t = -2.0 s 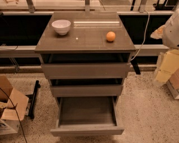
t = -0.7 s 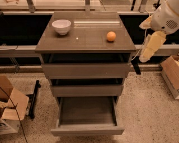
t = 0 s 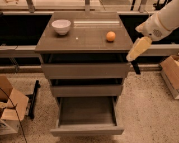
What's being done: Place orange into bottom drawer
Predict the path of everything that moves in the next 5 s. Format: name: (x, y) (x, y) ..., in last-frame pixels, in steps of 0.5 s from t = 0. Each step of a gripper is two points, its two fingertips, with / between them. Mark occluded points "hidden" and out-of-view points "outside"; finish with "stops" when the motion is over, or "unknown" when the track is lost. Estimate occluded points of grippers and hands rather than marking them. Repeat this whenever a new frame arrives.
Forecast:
orange: (111, 36) (111, 36) (111, 36) (111, 36) (111, 36) (111, 36) (111, 36) (111, 36) (110, 36) (117, 35) (120, 50)
robot gripper: (129, 59)/(130, 52) (119, 52)/(121, 46) (115, 48)/(117, 43) (113, 46)/(115, 41) (107, 42)/(109, 37) (102, 39)/(104, 35) (98, 39)/(102, 35) (101, 38)/(103, 34) (105, 37)/(105, 34) (112, 36)/(111, 33) (115, 52)/(114, 49)

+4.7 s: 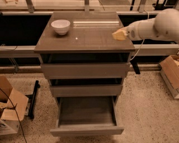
orange: (120, 35) (121, 57) (120, 66) (116, 75) (111, 92) (106, 97) (101, 102) (97, 106) (94, 108) (90, 110) (89, 113)
robot gripper: (114, 37)/(113, 34) (115, 60)/(114, 57) (114, 70)/(113, 67) (111, 77)/(110, 75) (106, 94)/(105, 92) (101, 99)/(100, 96) (97, 103)/(96, 100) (93, 106)/(92, 104) (89, 108)/(89, 106) (86, 110)/(86, 108) (85, 114)/(85, 111)

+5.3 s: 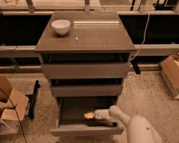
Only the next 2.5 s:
orange: (88, 116) (89, 114) (87, 115) (85, 117) (83, 122) (82, 125)
robot gripper: (85, 116)/(85, 114) (86, 115)/(86, 113) (83, 115)/(83, 113) (81, 116)/(81, 114) (79, 117)/(80, 115) (78, 118)/(79, 116)

